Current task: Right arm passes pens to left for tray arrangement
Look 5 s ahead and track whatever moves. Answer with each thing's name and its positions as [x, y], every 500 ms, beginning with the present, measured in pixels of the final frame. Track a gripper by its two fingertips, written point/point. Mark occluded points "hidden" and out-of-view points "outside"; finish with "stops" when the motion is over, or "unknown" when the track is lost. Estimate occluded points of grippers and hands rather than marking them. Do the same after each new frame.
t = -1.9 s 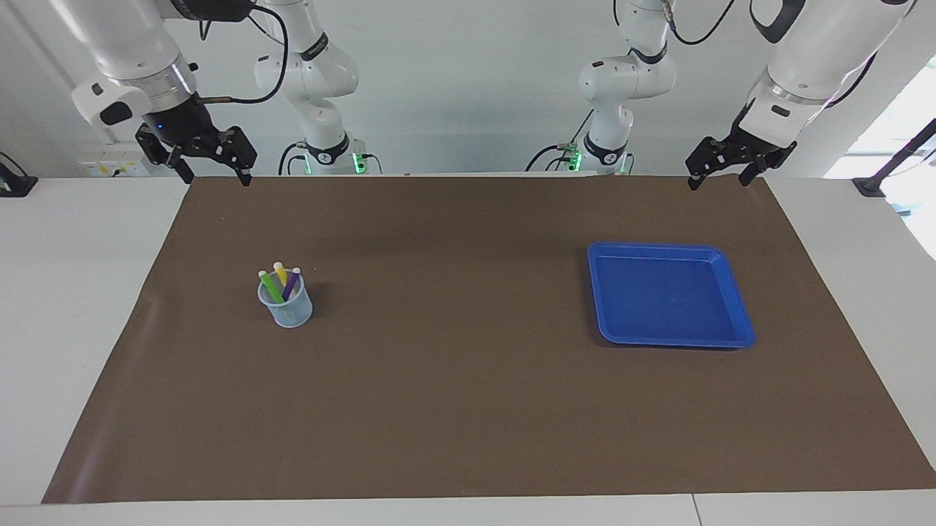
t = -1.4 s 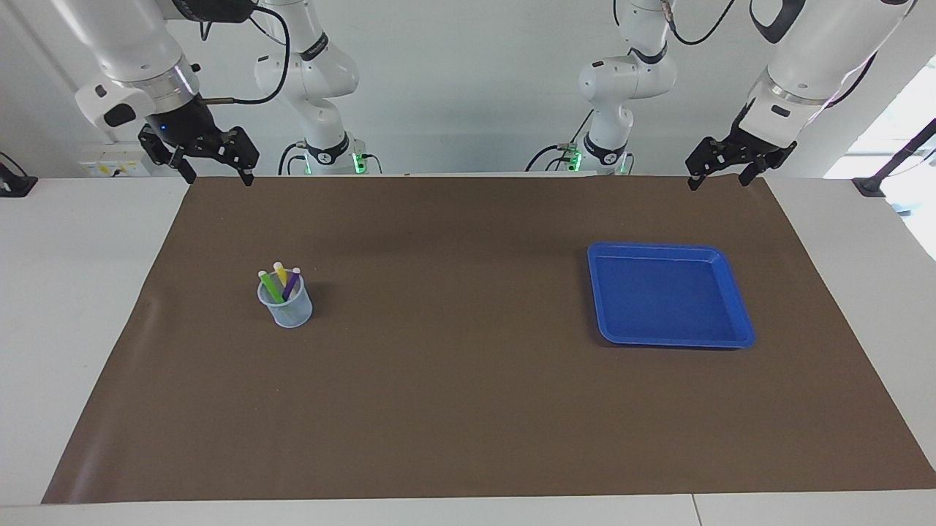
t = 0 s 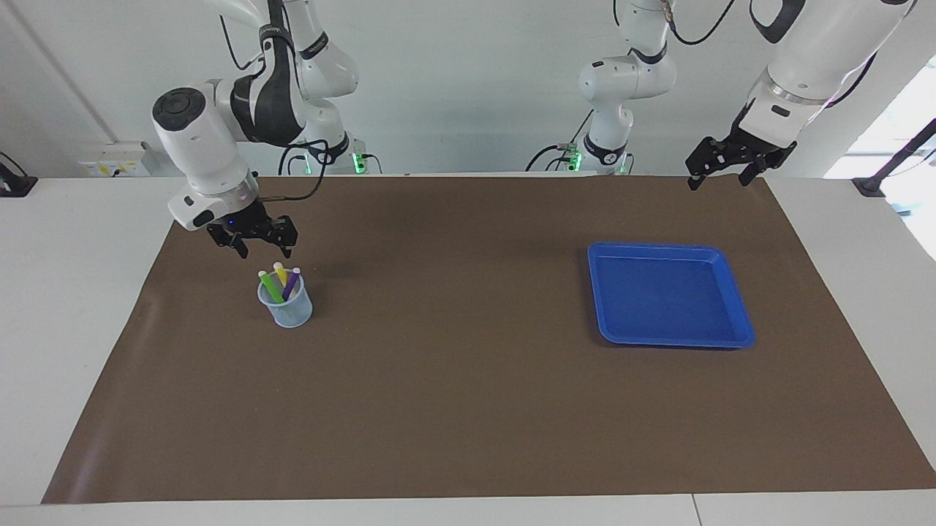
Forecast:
yellow pen: [288, 288] [288, 288] [288, 288] [288, 288] [280, 274] [274, 240] [335, 218] [435, 208] [532, 199] [546, 200] [561, 195]
robot's left gripper: [695, 186]/[742, 181] [686, 191]/[732, 186] [653, 209]/[692, 205] [643, 215]/[680, 212] [639, 215]/[674, 212] [644, 212]/[655, 211] [624, 212]/[623, 209] [595, 208]/[592, 204] [582, 222]/[571, 211] stops
robot's right gripper: [247, 255]/[288, 255] [260, 265]/[287, 264] [265, 271]/[292, 270] [275, 272]/[283, 272] [266, 259]/[274, 259] [259, 209]/[267, 209] [338, 203]/[344, 203] [444, 194]/[448, 196] [508, 183]/[512, 186] [529, 183]/[532, 186] [540, 173]/[544, 177]

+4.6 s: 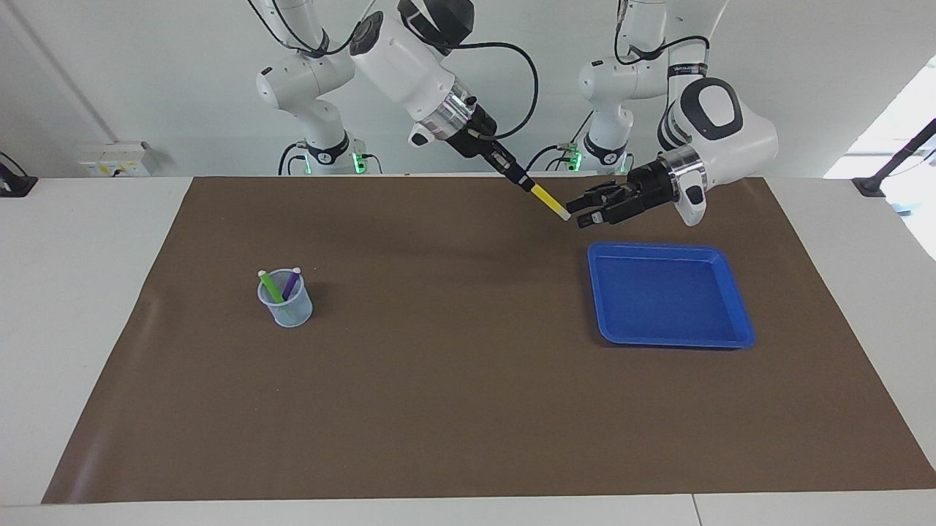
yellow pen: [548, 200] [563, 193] [570, 197] [570, 197] [571, 197] [572, 197] [574, 198] [584, 214] [606, 242] [633, 266] [639, 285]
robot's left gripper: [580, 221]/[568, 207] [579, 218]/[568, 204] [584, 217]/[573, 205] [579, 215]/[572, 206] [576, 210]/[572, 206] [577, 209]/[574, 205] [583, 211]/[579, 207] [596, 232]/[594, 228] [624, 264]/[628, 261] [639, 288]/[646, 287] [637, 300]/[645, 300]
robot's right gripper: [531, 181]/[534, 184] [542, 172]/[545, 176] [547, 179]/[551, 182] [548, 180]/[551, 183] [549, 180]/[552, 184] [549, 180]/[553, 183] [511, 189]/[529, 204] [403, 204]/[435, 217] [290, 224]/[333, 231] [228, 221]/[277, 227] [217, 198]/[269, 204]

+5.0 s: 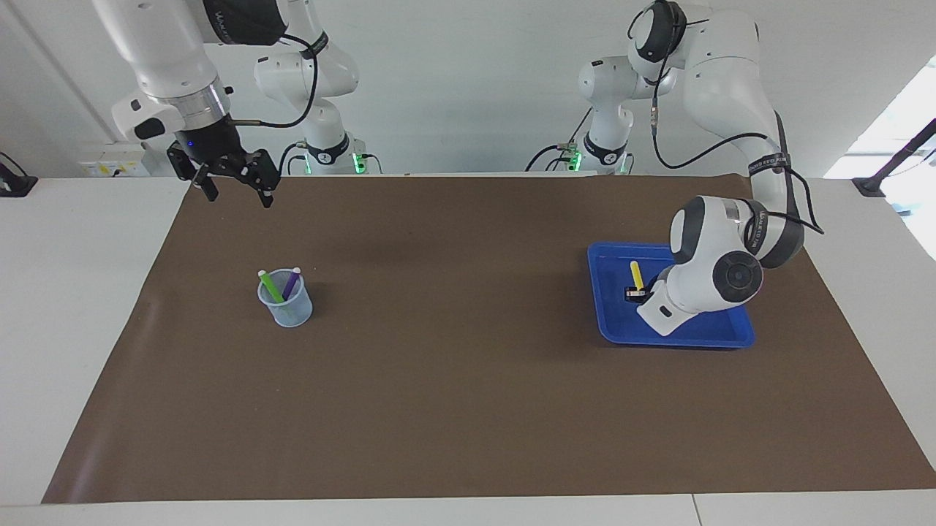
robot's left gripper: [637, 300]/[645, 300] [636, 311]/[644, 311] [634, 311]/[648, 311] [627, 310]/[666, 311] [627, 310]/[667, 311] [636, 294]/[675, 293] [638, 263]/[666, 254] [645, 227]/[656, 220] [630, 212]/[630, 205] [621, 203]/[616, 196] [619, 201]/[614, 193]
robot's right gripper: [217, 198]/[269, 204] [196, 199]/[247, 204] [226, 229]/[275, 232] [250, 254]/[294, 256] [268, 269]/[309, 269] [279, 273]/[304, 273] [283, 277]/[302, 277] [285, 277]/[297, 277] [283, 276]/[295, 276] [285, 274]/[293, 274] [275, 270]/[284, 270]

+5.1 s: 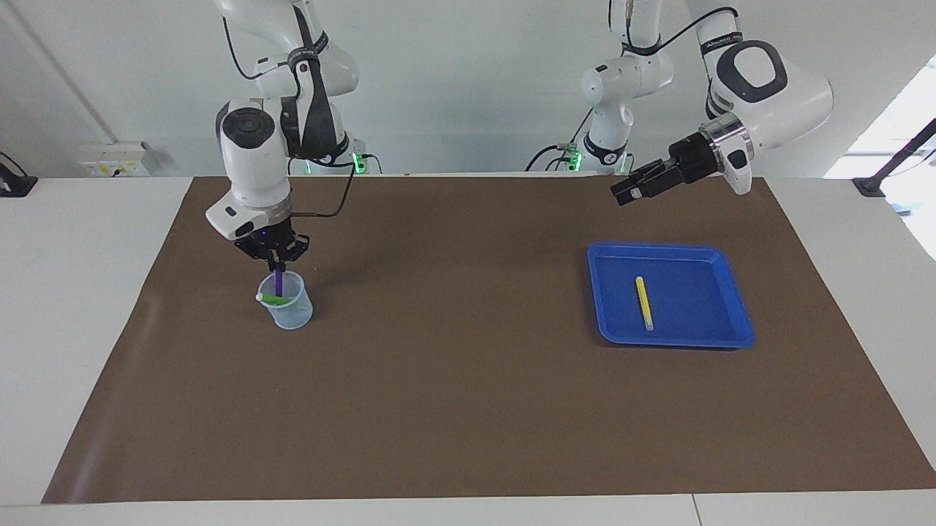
purple pen: [279, 288] [277, 251] [337, 220] [418, 198] [492, 183] [529, 192] [539, 198] [547, 194] stops
robot's left gripper: [620, 201]/[614, 193] [624, 205]/[616, 196] [627, 211]/[613, 198] [611, 220]/[593, 203] [592, 225]/[572, 206] [579, 222]/[560, 202] [559, 215]/[545, 197] [553, 213]/[544, 196] [564, 211]/[556, 195] [554, 207]/[551, 200] [553, 205]/[552, 202]
robot's right gripper: [271, 265]/[279, 265] [272, 214]/[281, 214] [332, 186]/[339, 185] [420, 168]/[424, 164] [482, 152]/[486, 148] [506, 168]/[510, 165] [519, 175]/[524, 173] [530, 170]/[535, 168] stops

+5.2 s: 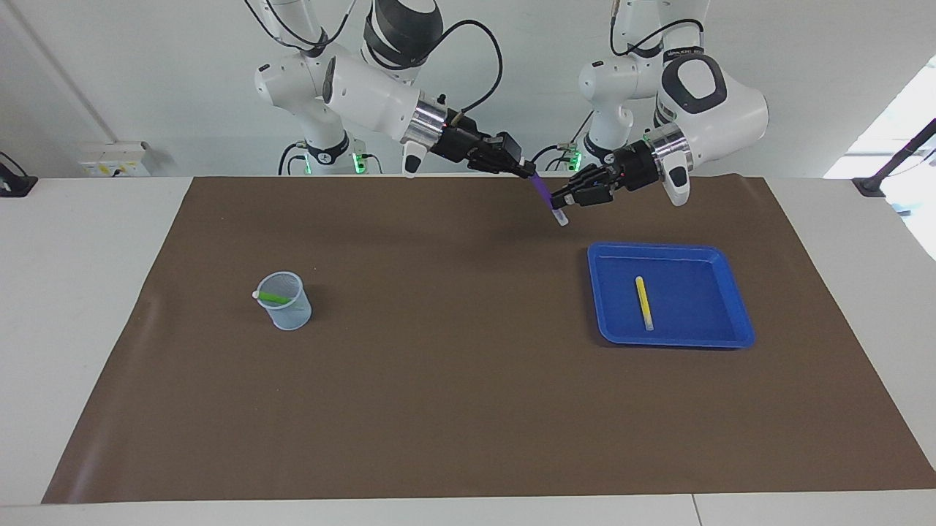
purple pen: [548, 199] [548, 199] [544, 197] [547, 198] [590, 219] [654, 256] [685, 281] [679, 293] stops
robot's left gripper: [554, 205]/[552, 202] [554, 205]/[552, 202] [555, 206]/[553, 202] [561, 208]/[560, 205] [609, 232]/[608, 228] [668, 267]/[671, 264] [690, 288]/[696, 286] [677, 303]/[685, 302] [680, 301]/[687, 301] [676, 303]/[686, 302] [667, 303]/[703, 300]
robot's right gripper: [529, 173]/[534, 171] [529, 173]/[534, 171] [519, 173]/[541, 163] [493, 191]/[524, 178] [406, 234]/[443, 228] [318, 258]/[361, 260] [256, 249]/[302, 252] [229, 218]/[279, 221] [213, 211]/[263, 216] [207, 213]/[258, 214] [208, 248]/[258, 244]

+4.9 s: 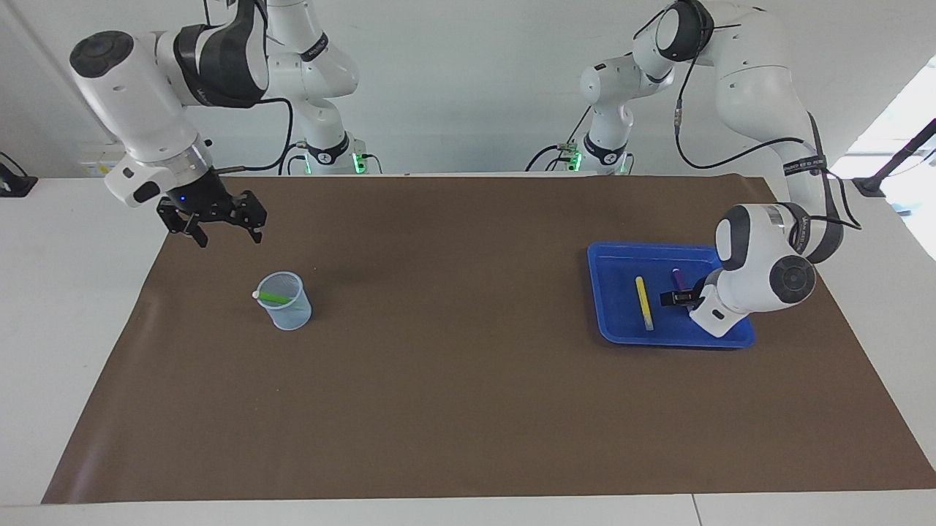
green pen: [278, 300] [278, 300] [278, 300] [278, 300] [278, 300] [280, 300] [278, 296] [282, 278] [311, 243] [398, 229] [491, 218]
robot's left gripper: [668, 303]/[700, 300] [667, 303]/[705, 299] [665, 297]/[703, 294] [654, 255]/[683, 245] [641, 229]/[656, 218] [636, 223]/[645, 211] [635, 222]/[645, 211] [639, 222]/[646, 211] [638, 224]/[633, 213] [633, 228]/[619, 214] [604, 219]/[590, 203]
robot's right gripper: [207, 241]/[257, 238] [212, 271]/[259, 268] [230, 292]/[273, 289] [241, 298]/[275, 295] [253, 300]/[270, 298] [260, 300]/[269, 299] [264, 300]/[272, 299] [252, 273]/[261, 271] [274, 239]/[282, 238] [387, 227]/[392, 229] [475, 210]/[479, 214]

